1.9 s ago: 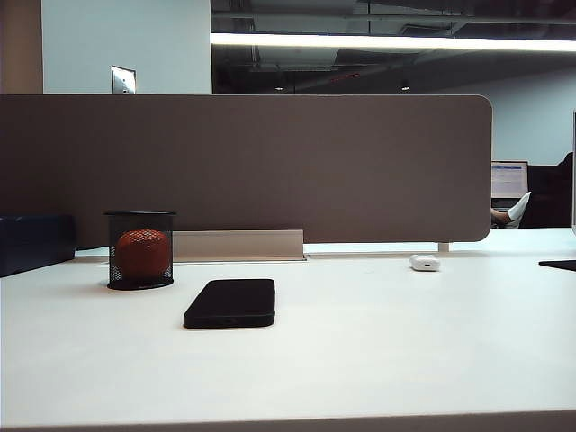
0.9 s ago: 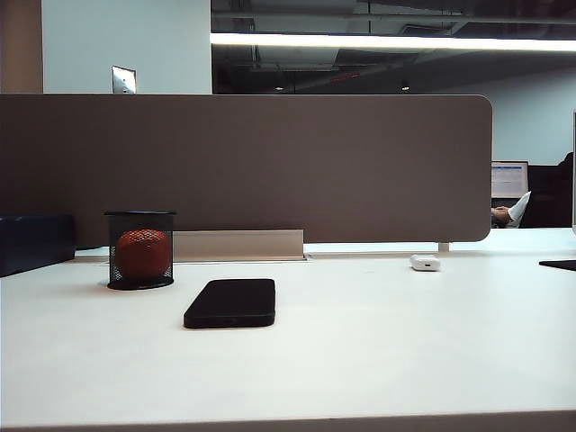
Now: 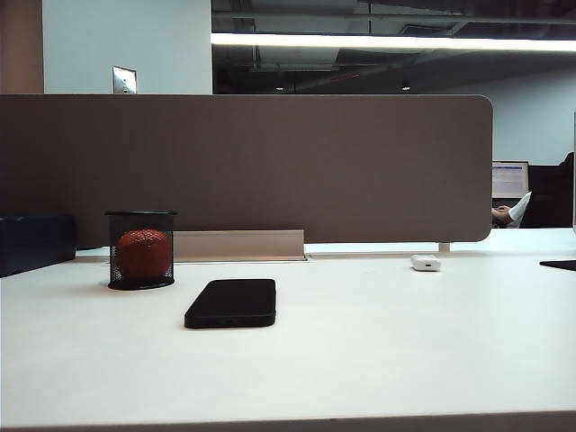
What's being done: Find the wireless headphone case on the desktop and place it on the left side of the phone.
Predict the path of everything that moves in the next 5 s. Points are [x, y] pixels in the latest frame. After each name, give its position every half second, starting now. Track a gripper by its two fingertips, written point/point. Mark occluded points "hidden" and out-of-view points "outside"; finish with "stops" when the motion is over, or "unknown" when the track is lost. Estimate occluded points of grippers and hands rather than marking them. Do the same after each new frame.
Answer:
robot's right gripper: outside outside outside outside outside outside [510, 3]/[521, 7] [472, 64]/[493, 72] [424, 107]/[474, 129] [402, 167]/[447, 184] [401, 218]/[447, 231]

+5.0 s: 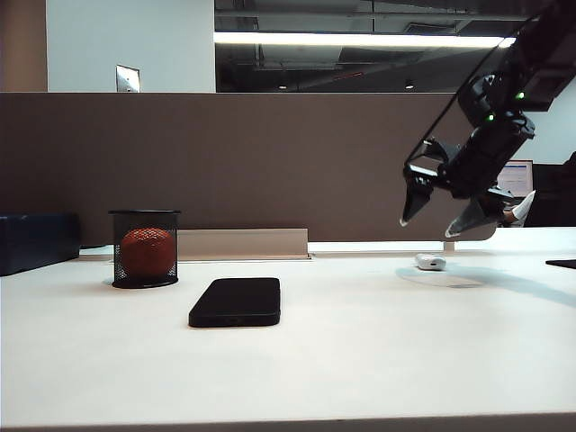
white wireless headphone case: [428, 263] [428, 263] [428, 263] [428, 263] [428, 263] [432, 262] [432, 262] [430, 246] [427, 225] [421, 199] [413, 143]
robot's right gripper: [401, 220]/[448, 232] [401, 231]/[448, 242] [403, 252]/[450, 262] [401, 258]/[449, 265] [404, 259]/[451, 265] [415, 262]/[443, 266] [416, 263]/[443, 266] [415, 247]/[442, 250] [410, 223]/[437, 230] [410, 198]/[439, 208] [400, 138]/[429, 150]

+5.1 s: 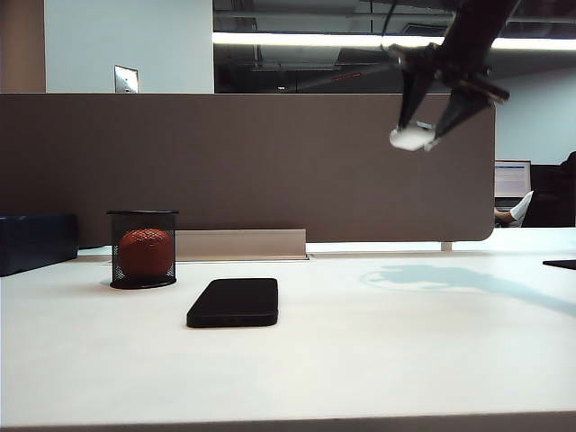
white wireless headphone case: [412, 136] [418, 78] [429, 40] [354, 44] [282, 101] [200, 202] [173, 262] [166, 287] [154, 300] stops
robot's right gripper: [397, 129]/[426, 141] [409, 59]/[441, 75] [415, 25]/[448, 49] [341, 27]/[376, 56] [269, 81]/[305, 109] [180, 184]/[218, 207] [151, 251]/[188, 269] [148, 272]/[185, 290] [136, 267]/[180, 289] [158, 226]/[189, 244] [278, 154]/[281, 156]

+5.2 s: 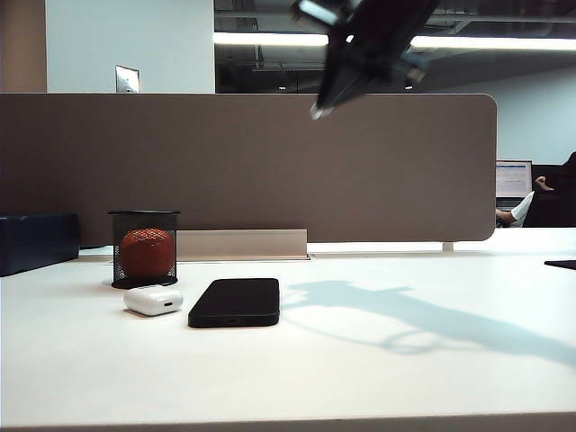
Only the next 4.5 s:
robot's right gripper: [312, 113]/[315, 114] outside outside outside outside outside outside outside outside outside

